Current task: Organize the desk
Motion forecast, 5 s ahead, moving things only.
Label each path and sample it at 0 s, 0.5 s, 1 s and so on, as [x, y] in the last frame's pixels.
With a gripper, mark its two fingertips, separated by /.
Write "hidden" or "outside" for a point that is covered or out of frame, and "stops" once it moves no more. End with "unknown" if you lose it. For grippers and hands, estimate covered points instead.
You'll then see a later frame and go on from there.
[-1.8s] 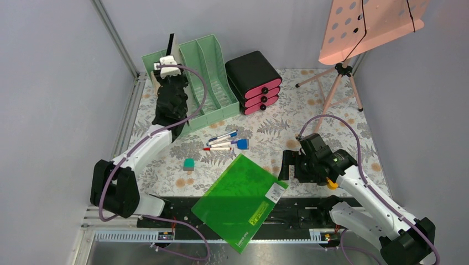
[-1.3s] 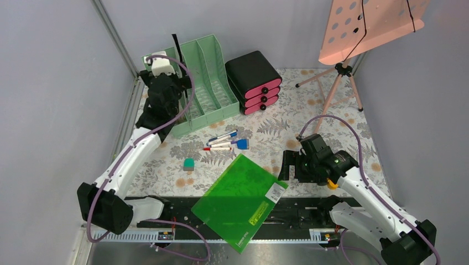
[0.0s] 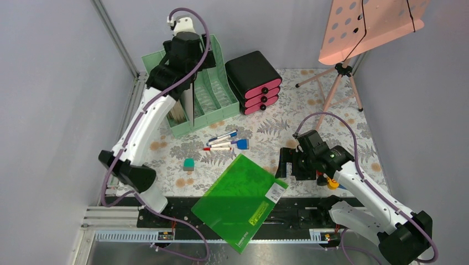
white folder with black spine: [188, 81] [188, 81] [188, 80] [184, 78] [180, 75] stops
robot's left gripper: [185, 59]/[208, 54] [185, 57]/[203, 55] [188, 58]/[193, 58] [186, 60]/[186, 60] [176, 62]/[176, 62] [176, 55]/[176, 55] [176, 62]/[176, 62] [175, 62]/[175, 62] [174, 61]/[174, 61] [173, 56]/[173, 56] [175, 61]/[175, 61]

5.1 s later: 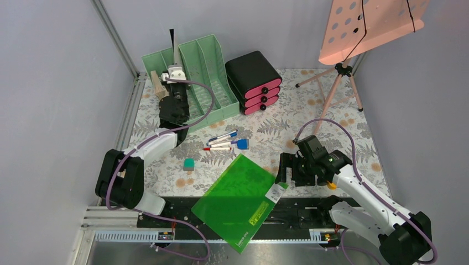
robot's left gripper: [175, 63]/[175, 63] [162, 68]/[182, 66] [160, 80]/[183, 77] [168, 123]/[189, 121] [188, 161]/[203, 152] [198, 183]/[212, 172] [207, 187]/[224, 179] [212, 189]/[229, 183] [215, 191]/[231, 185] [213, 190]/[230, 185] [207, 167]/[225, 163]
robot's right gripper: [276, 182]/[295, 185] [276, 182]/[295, 185] [274, 181]/[293, 184] [275, 182]/[293, 186] [276, 189]/[295, 196] [274, 196]/[291, 205] [268, 192]/[284, 203] [262, 188]/[274, 200] [259, 179]/[263, 186] [261, 180]/[261, 181] [262, 178]/[263, 179]

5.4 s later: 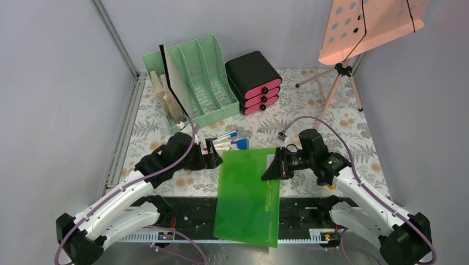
green plastic folder: [248, 197] [249, 203] [251, 207] [253, 211] [254, 211] [255, 210] [255, 209] [253, 206] [252, 199] [248, 184] [241, 151]
robot's left gripper: [204, 162]/[222, 161] [209, 150]/[226, 151] [223, 163]/[233, 163] [225, 167]/[231, 167] [221, 175]/[225, 175] [219, 177]/[224, 179] [219, 180]/[222, 181] [219, 182]/[220, 183] [219, 181]/[219, 181] [218, 174]/[218, 174] [213, 154]/[213, 154]
robot's right gripper: [261, 179]/[262, 179] [262, 183]/[263, 184] [263, 187]/[264, 187] [264, 189]/[264, 189] [265, 190]/[265, 190] [262, 182]/[262, 182] [262, 185]/[263, 185] [264, 184]/[265, 184] [263, 183]/[268, 184] [266, 175]/[280, 175] [284, 164]/[303, 164]

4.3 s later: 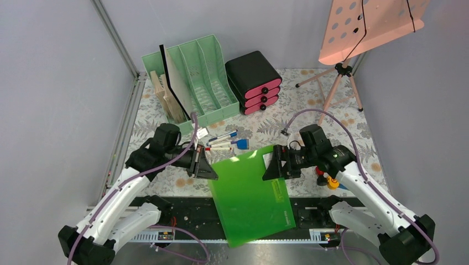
green plastic folder: [251, 195] [243, 162] [236, 129] [220, 110] [204, 91] [180, 75] [166, 65] [168, 65] [170, 67] [173, 69] [175, 70]
robot's left gripper: [218, 177]/[218, 177] [215, 162]/[215, 162] [206, 136]/[206, 136] [191, 109]/[191, 109] [189, 94]/[189, 94] [166, 78]/[166, 78] [154, 69]/[154, 69] [156, 65]/[156, 65] [158, 58]/[158, 58] [160, 54]/[160, 54] [166, 55]/[166, 55]
robot's right gripper: [263, 178]/[275, 179] [279, 165]/[296, 165] [285, 167]/[304, 168] [284, 172]/[303, 175] [284, 175]/[303, 178] stops

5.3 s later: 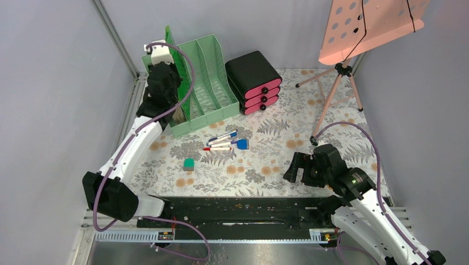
green plastic folder: [178, 74] [178, 74] [178, 75] [175, 73] [175, 74] [176, 76] [176, 82] [175, 93] [185, 117] [221, 152] [234, 162]
robot's left gripper: [169, 63]/[169, 63] [168, 64]/[168, 64] [167, 62]/[167, 62] [162, 61]/[162, 61] [168, 58]/[168, 58] [167, 62]/[167, 62] [166, 64]/[166, 64] [168, 70]/[168, 70] [172, 102]/[172, 102] [204, 126]/[204, 126] [210, 124]/[210, 124]
robot's right gripper: [284, 176]/[303, 180] [284, 176]/[303, 180] [284, 176]/[302, 180] [284, 176]/[302, 180] [283, 177]/[302, 181] [283, 177]/[302, 181] [283, 177]/[301, 181] [282, 176]/[300, 180] [273, 164]/[290, 167] [266, 161]/[281, 161] [259, 158]/[267, 156]

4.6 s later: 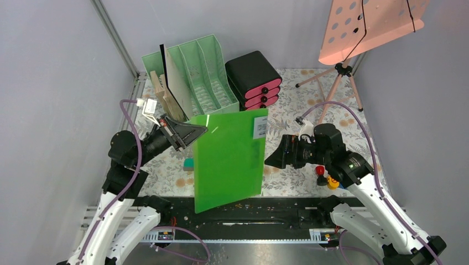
green plastic folder: [229, 159] [235, 163] [241, 167] [252, 179] [257, 186] [253, 184] [233, 153] [212, 101] [187, 73] [173, 64] [165, 69]
robot's left gripper: [207, 127]/[207, 127] [210, 124]/[210, 124] [204, 121]/[212, 122] [211, 132]/[220, 140] [232, 151]/[235, 157] [233, 157]/[233, 157] [216, 139]/[216, 139] [196, 101]/[196, 101] [167, 65]/[167, 65] [160, 67]/[160, 67] [156, 72]/[156, 72]
robot's right gripper: [265, 161]/[278, 160] [258, 156]/[263, 154] [260, 159]/[260, 159] [269, 176]/[270, 175] [270, 178]/[270, 177] [267, 178]/[275, 173] [273, 166]/[290, 161] [276, 167]/[294, 166] [275, 171]/[293, 170] stops

